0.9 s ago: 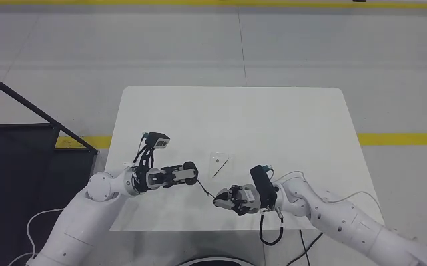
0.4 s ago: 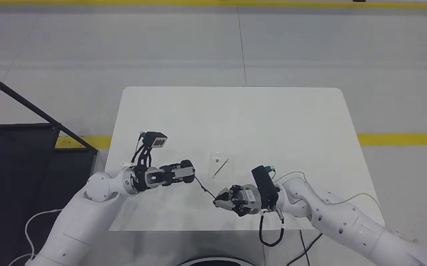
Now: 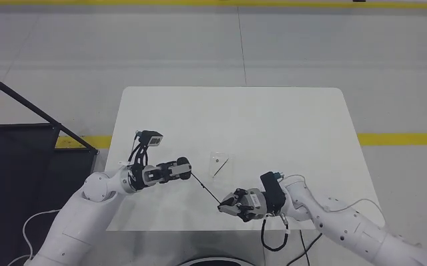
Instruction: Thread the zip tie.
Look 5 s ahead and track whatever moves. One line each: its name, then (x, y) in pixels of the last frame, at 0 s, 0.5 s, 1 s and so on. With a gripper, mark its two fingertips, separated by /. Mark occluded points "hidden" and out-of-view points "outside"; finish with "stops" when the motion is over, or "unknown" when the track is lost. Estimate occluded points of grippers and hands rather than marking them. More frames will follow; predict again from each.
thin black zip tie: (204, 186) (205, 186) (209, 189) (217, 181) (225, 173) (231, 172) (232, 175) (228, 169) (226, 166) (224, 167) (223, 168)
robot's left gripper: (192, 166)/(192, 166) (191, 165)/(191, 165) (194, 163)/(178, 169) stops
robot's right gripper: (218, 208)/(218, 207) (222, 209)/(222, 208) (223, 207)/(222, 206) (219, 192)/(219, 192) (227, 187)/(227, 186) (246, 191)/(246, 190) (249, 193)/(249, 192) (242, 181)/(242, 181) (239, 178)/(239, 178) (236, 181)/(241, 174) (231, 188)/(250, 162)

